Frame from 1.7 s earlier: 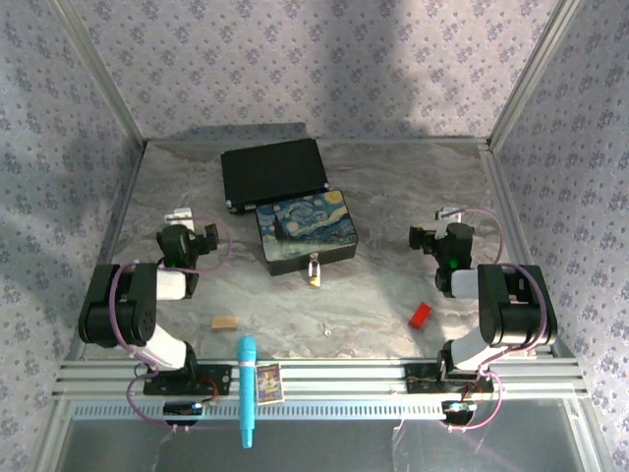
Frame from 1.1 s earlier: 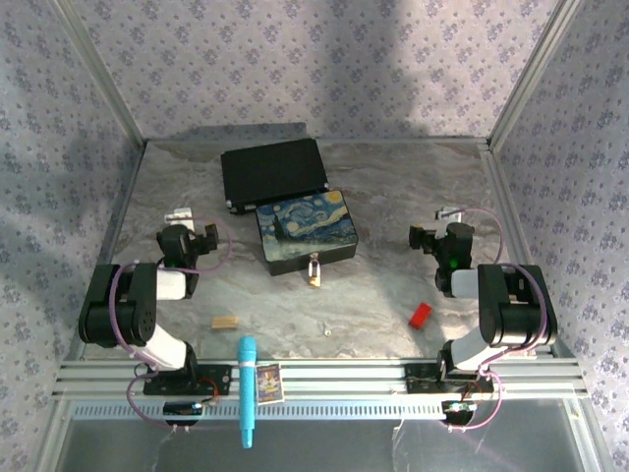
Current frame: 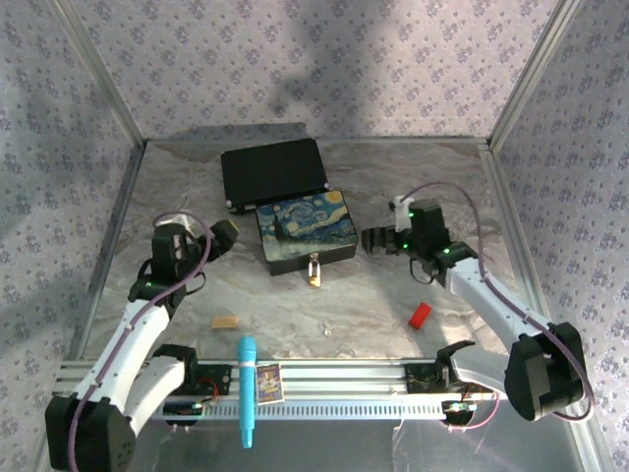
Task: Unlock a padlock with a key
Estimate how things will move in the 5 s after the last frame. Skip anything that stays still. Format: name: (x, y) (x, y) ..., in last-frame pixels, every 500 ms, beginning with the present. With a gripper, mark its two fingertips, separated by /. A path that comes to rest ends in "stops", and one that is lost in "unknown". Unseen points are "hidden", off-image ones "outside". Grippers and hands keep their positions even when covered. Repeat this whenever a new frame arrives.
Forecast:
robot's left gripper: (194, 244)/(220, 225) (255, 266)/(280, 255) (267, 272)/(291, 262) (267, 275)/(292, 264) (267, 275)/(292, 264) (268, 277)/(289, 266) (277, 280)/(296, 268) (296, 294)/(308, 266) (311, 292)/(312, 261) (306, 279)/(306, 271) (304, 277)/(304, 277)
robot's right gripper: (367, 231)/(399, 225) (326, 287)/(351, 278) (324, 321)/(339, 316) (320, 330)/(329, 326) (322, 330)/(328, 328) (329, 326)/(329, 326) (342, 309)/(342, 309) (325, 289)/(325, 289) (311, 278)/(311, 278) stops

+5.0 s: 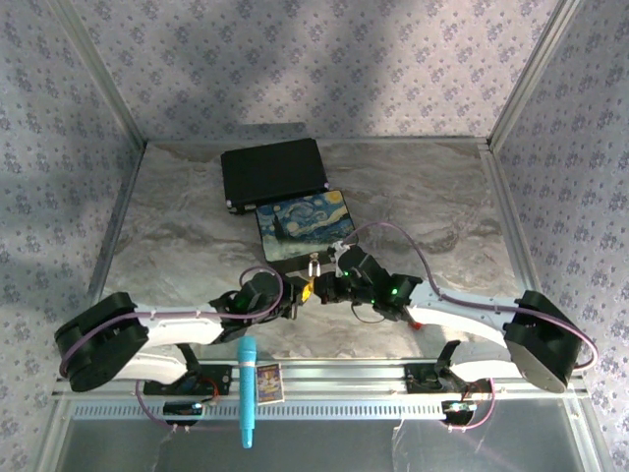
small metal key: hidden (302, 257) (296, 256) (292, 256) (290, 251) (292, 249) (303, 257) (340, 274) (344, 281) (338, 283) (333, 284)
robot's left gripper: (303, 277)/(303, 277) (290, 258)/(290, 258) (283, 239)/(283, 239) (283, 232)/(283, 232) (282, 231)/(282, 231) (281, 233)/(281, 233) (271, 245)/(279, 232) (286, 256)/(309, 252) (299, 265)/(320, 265) (307, 268)/(314, 268) (310, 267)/(313, 266)
robot's right gripper: (313, 278)/(314, 278) (310, 250)/(324, 253) (299, 247)/(302, 249) (296, 249)/(298, 250) (293, 245)/(293, 246) (296, 245)/(296, 245) (309, 252)/(309, 252) (345, 275)/(346, 275) (348, 281)/(349, 281) (345, 283)/(346, 283) (335, 284)/(335, 284)

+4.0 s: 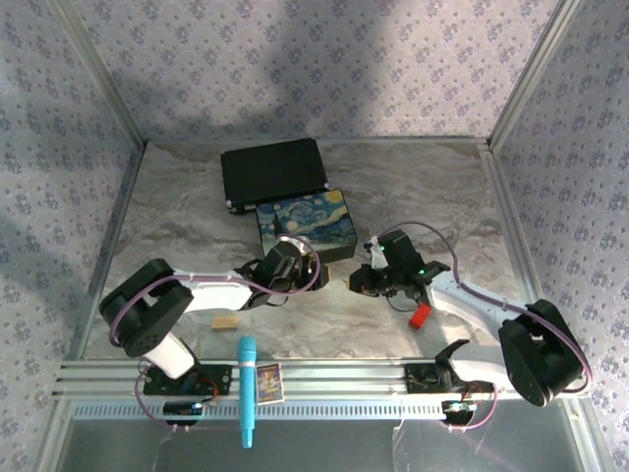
small metal key: (344, 281) (338, 283) (333, 284) (327, 284) (323, 278) (323, 281) (317, 276) (316, 279) (314, 282) stops
Starry Night painted box: (307, 232) (305, 232) (304, 231) (301, 230) (295, 227) (294, 230) stops
robot's left gripper: (299, 265)/(320, 265) (307, 268)/(314, 268) (310, 267)/(313, 266) (312, 265)/(314, 263) (311, 261)/(312, 259) (304, 265)/(306, 263) (300, 266)/(303, 264) stops
robot's right gripper: (348, 281)/(349, 281) (345, 283)/(346, 283) (335, 284)/(335, 284) (332, 286)/(332, 286) (328, 279)/(328, 279) (328, 279)/(328, 280) (320, 276)/(321, 276) (319, 279)/(319, 279) stops

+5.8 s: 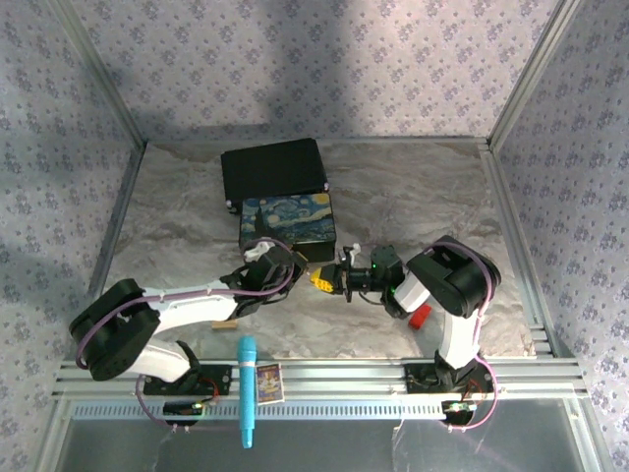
small metal key: (307, 273) (308, 266) (313, 269) (314, 275) (314, 279) (314, 281) (313, 281) (313, 282) (313, 280) (313, 279) (312, 285)
robot's left gripper: (294, 257)/(295, 254) (297, 251)/(298, 248) (300, 251)/(301, 249) (298, 259)/(300, 257) (303, 263)/(304, 261) (301, 266)/(302, 264) (301, 267)/(303, 265) (301, 267)/(303, 265) (301, 267)/(302, 264) (302, 264)/(303, 262) (304, 272)/(305, 270)
robot's right gripper: (311, 273)/(311, 273) (311, 261)/(311, 262) (316, 260)/(318, 270) (322, 277)/(323, 280) (317, 271)/(317, 273) (334, 269)/(344, 273) (321, 290)/(331, 281) (313, 287)/(318, 282) (316, 281)/(317, 280) (318, 277)/(320, 276) (320, 272)/(326, 272)

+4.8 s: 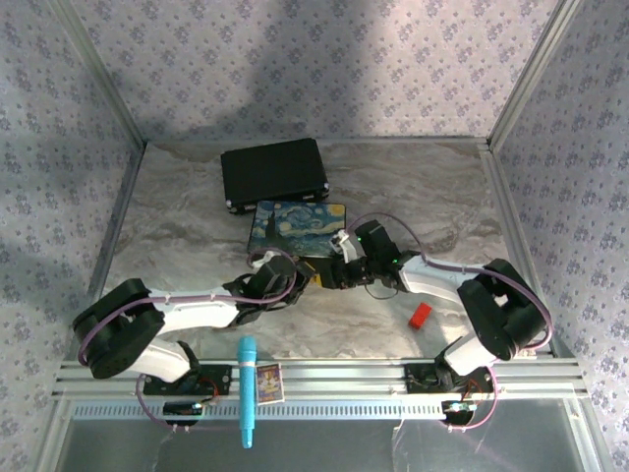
small metal key: (313, 280) (311, 291) (309, 299) hidden hidden hidden hidden hidden hidden hidden hidden
robot's left gripper: (303, 267)/(304, 264) (303, 273)/(305, 271) (295, 283)/(297, 281) (290, 285)/(293, 283) (287, 285)/(294, 283) (283, 290)/(294, 289) (285, 292)/(290, 291) (286, 291)/(291, 291) (287, 294)/(300, 296) (263, 272)/(301, 271) (233, 277)/(262, 260)
robot's right gripper: (317, 276)/(322, 275) (322, 270)/(329, 269) (327, 234)/(347, 233) (326, 243)/(345, 241) (325, 242)/(344, 240) (322, 241)/(341, 239) (321, 240)/(340, 238) (321, 240)/(340, 238) (320, 240)/(339, 238) (319, 233)/(350, 228) (312, 257)/(341, 247)

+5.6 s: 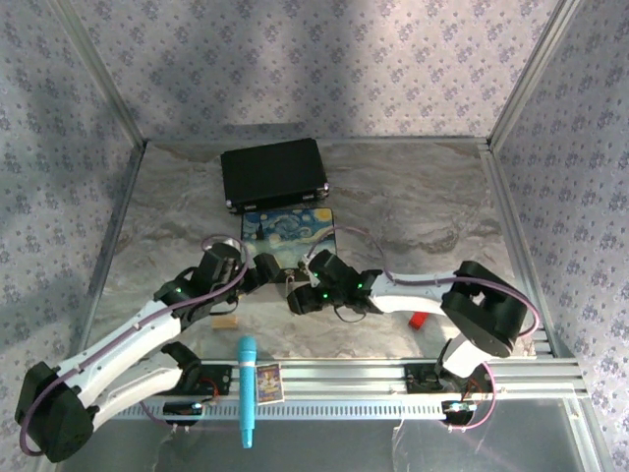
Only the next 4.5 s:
small metal key: hidden hidden hidden (296, 310) hidden hidden (323, 299) hidden hidden hidden
brass padlock: (290, 289) (289, 289) (291, 287) (292, 289) (299, 288) (311, 283) (324, 280) hidden hidden hidden
Starry Night painted box: (289, 245) (289, 245) (289, 245) (289, 245) (294, 243) (302, 240) (313, 237) (315, 233) (310, 230) (305, 227)
robot's left gripper: (238, 277)/(265, 259) (238, 280)/(264, 262) (237, 281)/(263, 262) (236, 281)/(262, 262) (235, 245)/(272, 248) (266, 248)/(282, 270) (281, 249)/(289, 262) (291, 252)/(297, 264) stops
robot's right gripper: (289, 297)/(305, 290) (285, 297)/(298, 291) (285, 296)/(300, 290) (289, 295)/(296, 292) (298, 290)/(301, 289) (310, 287)/(312, 287) (326, 283)/(328, 283) (333, 275)/(334, 276) (331, 264)/(332, 265) (333, 259)/(334, 260)

